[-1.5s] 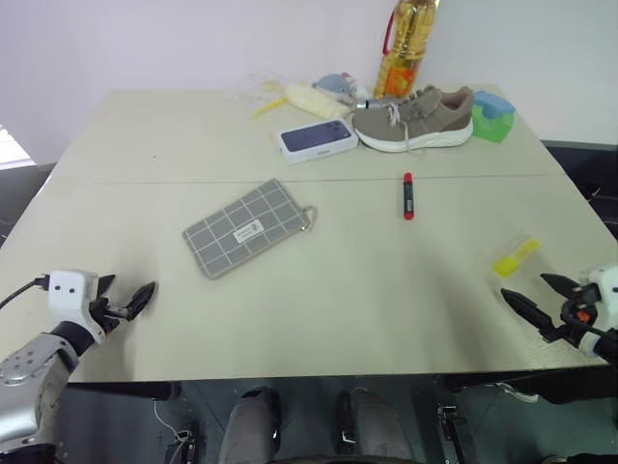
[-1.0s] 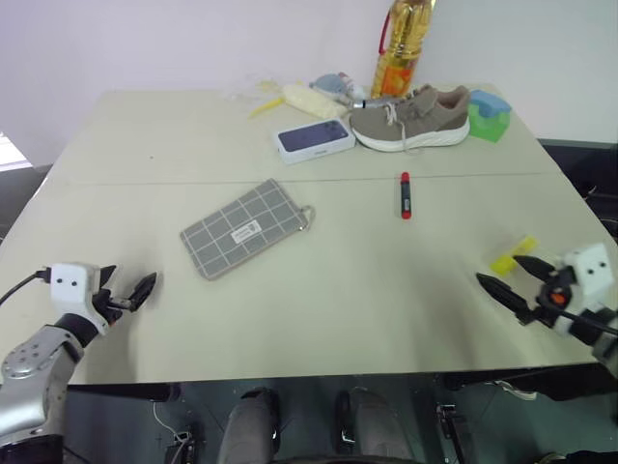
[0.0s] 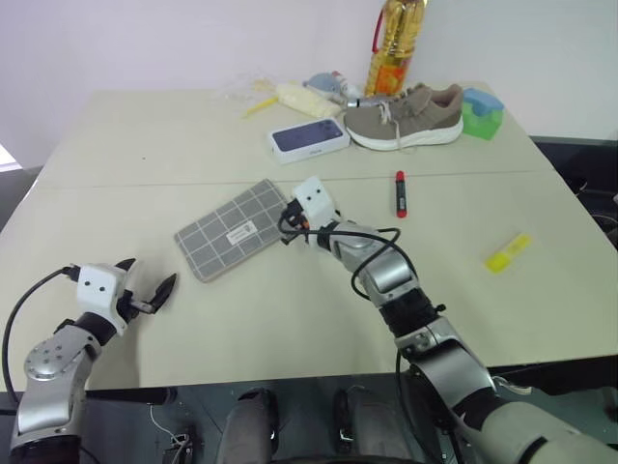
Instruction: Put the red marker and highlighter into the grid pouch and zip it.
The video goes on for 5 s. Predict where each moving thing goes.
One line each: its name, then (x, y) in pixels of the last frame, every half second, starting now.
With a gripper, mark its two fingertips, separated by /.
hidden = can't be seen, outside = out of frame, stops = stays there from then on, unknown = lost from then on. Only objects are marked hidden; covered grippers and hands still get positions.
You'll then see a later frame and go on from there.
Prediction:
grey grid pouch: (238, 230) (238, 230) (238, 229) (241, 225) (260, 222) (288, 216) (299, 212) (313, 210) (333, 207) (315, 200) (298, 194)
left gripper: (136, 258)/(177, 274) (167, 249)/(191, 272) (198, 240)/(206, 271) (225, 245)/(219, 257) (239, 242)/(237, 251) (255, 234)/(259, 241) (263, 233)/(268, 239) (276, 231)/(279, 238) (296, 227)/(295, 238) (278, 220)/(281, 227) (267, 214)/(271, 220)
right gripper: (285, 215)/(289, 209) (283, 217)/(287, 211) (281, 219)/(285, 214) (287, 216)/(293, 210) (318, 201)/(334, 193) (331, 219)/(360, 201) (342, 211)/(354, 204) (328, 220)/(333, 217) (299, 240)/(304, 236) (323, 245)/(346, 211) (391, 206)/(409, 186)

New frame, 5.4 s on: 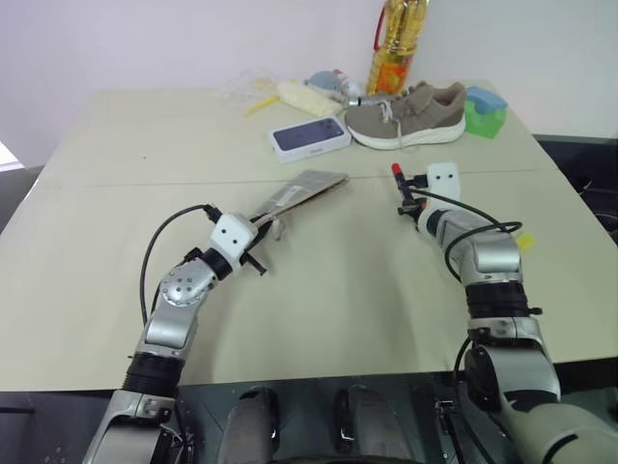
grey grid pouch: (299, 194) (303, 192) (311, 197) (322, 213) (341, 239) (343, 234) (345, 226) (339, 215) (335, 206) stops
red and black marker: (404, 188) (382, 197) (369, 209) (370, 223) (355, 250) (352, 243) (351, 235) (345, 222) (340, 211) stops
yellow highlighter: (512, 254) (512, 254) (512, 254) (512, 254) (512, 254) (512, 254) (512, 254) (451, 226) (389, 214) (380, 234) (380, 231)
left gripper: (268, 214)/(272, 220) (271, 211)/(274, 218) (276, 215)/(280, 222) (287, 227)/(289, 235) (311, 248)/(308, 258) (310, 245)/(308, 254) (312, 239)/(311, 248) (303, 227)/(305, 236) (295, 218)/(300, 226) stops
right gripper: (403, 194)/(409, 192) (389, 210)/(397, 202) (383, 224)/(390, 213) (388, 234)/(393, 222) (370, 256)/(369, 246) (414, 235)/(444, 199) (494, 253)/(510, 218) (448, 238)/(462, 215) (402, 235)/(414, 219) (393, 254)/(404, 238) (393, 251)/(405, 235)

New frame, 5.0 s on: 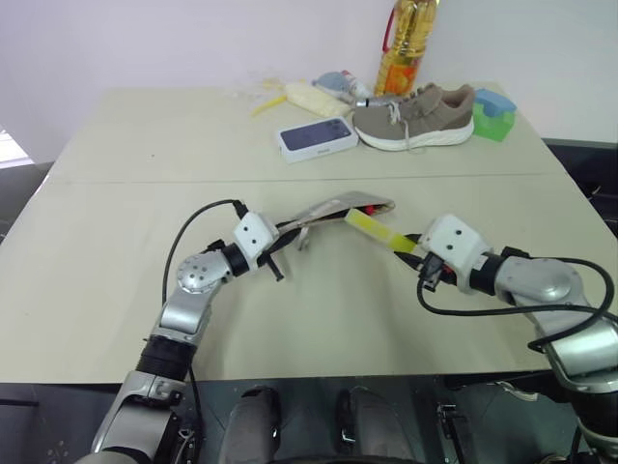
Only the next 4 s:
grey grid pouch: (338, 208) (344, 218) (349, 230) (357, 229) (369, 190) (367, 189) (350, 204) (334, 219) (321, 230)
red and black marker: (342, 213) (346, 223) (352, 234) (359, 232) (380, 185) (380, 182) (362, 201) (344, 221) (330, 235)
yellow highlighter: (380, 231) (387, 236) (372, 244) (356, 235) (368, 191) (367, 189) (350, 207) (334, 224) (321, 237)
left gripper: (296, 219)/(301, 227) (304, 228)/(307, 238) (318, 239)/(317, 249) (323, 238)/(324, 246) (323, 201)/(329, 207) (324, 198)/(331, 203) (298, 209)/(310, 219) (272, 219)/(290, 236) (241, 240)/(264, 258)
right gripper: (393, 251)/(405, 235) (403, 253)/(411, 236) (385, 255)/(386, 238) (377, 248)/(379, 216) (324, 236)/(347, 212) (329, 217)/(334, 212) (363, 234)/(375, 222) (397, 251)/(417, 233) (423, 261)/(449, 242)

